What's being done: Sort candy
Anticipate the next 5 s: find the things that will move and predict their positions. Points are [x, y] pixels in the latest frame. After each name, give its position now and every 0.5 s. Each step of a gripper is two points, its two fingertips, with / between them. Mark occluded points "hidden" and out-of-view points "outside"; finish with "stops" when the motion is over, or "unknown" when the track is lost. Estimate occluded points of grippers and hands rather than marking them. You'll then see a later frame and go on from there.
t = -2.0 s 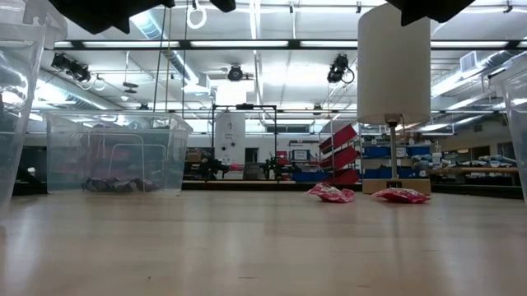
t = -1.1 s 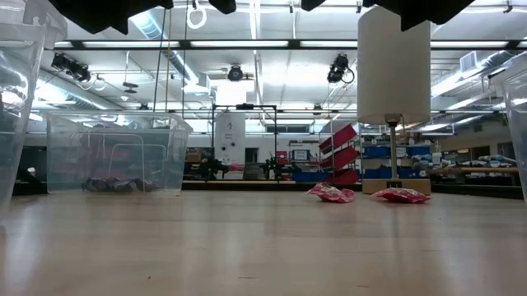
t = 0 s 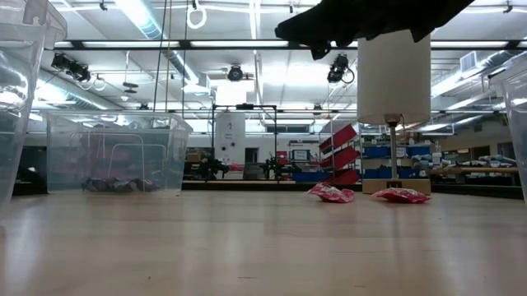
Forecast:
red Skittles packet: [332, 193] [332, 193] [332, 193] [332, 193] [332, 193] [332, 193] [332, 193] [332, 193] [332, 193] [317, 194] [319, 193]
robot's right gripper: [278, 30]/[277, 32] [278, 29]/[277, 31] [278, 29]/[277, 31] [278, 28]/[278, 29] [278, 50]/[278, 51] [321, 125]/[321, 125] [343, 146]/[342, 145] [341, 149]/[341, 147] [334, 181]/[334, 178] [326, 206]/[325, 201] [326, 205]/[326, 204]

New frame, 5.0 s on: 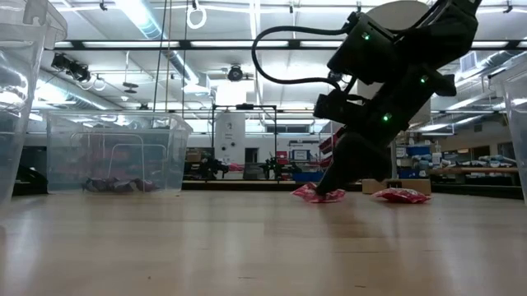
red Skittles packet: [319, 193] [320, 194] [322, 195] [322, 194] [324, 193] [324, 188] [317, 173] [302, 150] [285, 126] [275, 107] [273, 102]
robot's left gripper: outside outside outside outside outside [173, 30]/[174, 29] [230, 23]/[228, 13] [235, 75]/[235, 67] [247, 98]/[249, 88] [254, 110]/[257, 100] [255, 108]/[257, 103]
robot's right gripper: [326, 205]/[326, 204] [317, 168]/[317, 168] [334, 181]/[334, 181] [340, 201]/[341, 198] [341, 206]/[341, 206] [337, 186]/[337, 186] [333, 158]/[333, 158] [318, 135]/[318, 135] [301, 111]/[301, 111] [291, 91]/[291, 91] [290, 87]/[290, 87]

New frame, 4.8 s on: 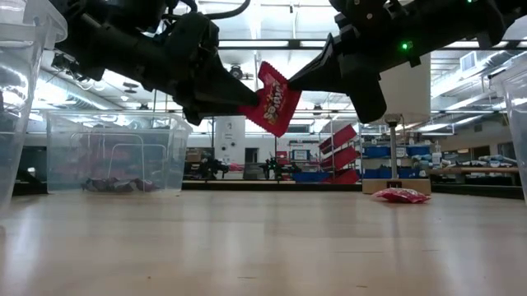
red Skittles packet: [273, 100] [273, 105] [267, 74] [263, 56] hidden hidden hidden hidden hidden hidden hidden
robot's left gripper: [254, 110]/[258, 101] [255, 106]/[255, 106] [250, 111]/[250, 111] outside outside outside outside outside outside outside outside
robot's right gripper: [290, 87]/[290, 87] [293, 92]/[293, 92] [293, 94]/[295, 92] [306, 45]/[308, 45] [303, 27]/[304, 28] [293, 47]/[294, 48] [291, 53]/[292, 54] [290, 52]/[291, 53] [291, 52]/[291, 54] [292, 56]/[292, 57] [300, 80]/[301, 81]

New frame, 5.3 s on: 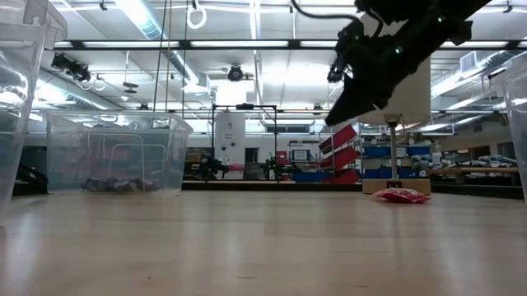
red Skittles packet: [401, 196] [401, 196] [401, 196] [401, 196] [401, 196] [401, 196] [401, 196] [378, 153] [340, 82] [301, 12] [301, 7]
robot's left gripper: outside outside outside outside outside outside outside outside [155, 25]/[147, 25] outside [258, 1]/outside
robot's right gripper: [325, 122]/[327, 123] [358, 125]/[360, 126] [395, 151]/[391, 150] [397, 165]/[390, 163] [389, 171]/[381, 167] [398, 204]/[390, 199] [394, 204]/[391, 202] [372, 183]/[372, 183] [323, 78]/[323, 78] outside outside

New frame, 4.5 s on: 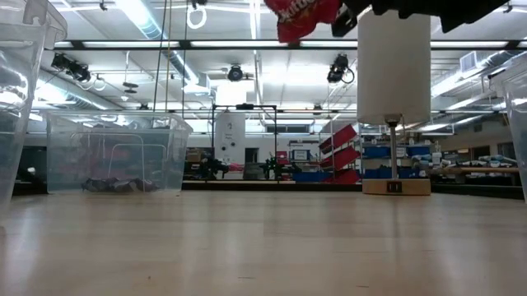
robot's left gripper: outside [258, 1]/outside outside outside outside outside outside outside outside outside outside
robot's right gripper: outside outside outside outside outside outside outside outside/[297, 0] [304, 15]/[303, 18] [307, 32]/[306, 35] [308, 37]/[308, 40]

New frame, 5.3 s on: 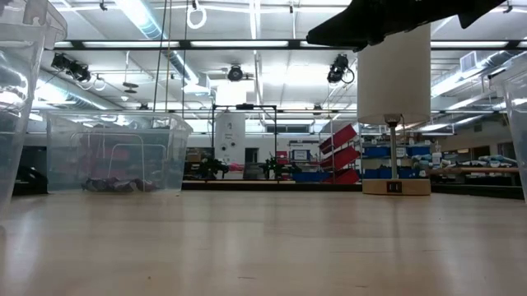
robot's right gripper: [308, 38]/[307, 40] [307, 44]/[307, 46] [306, 49]/[305, 52] [306, 49]/[305, 52] [306, 50]/[305, 52] [306, 49]/[305, 52] [307, 51]/[306, 53] [306, 52]/[306, 54] [314, 50]/[316, 51] [310, 6]/[311, 8] [312, 0]/[313, 2]

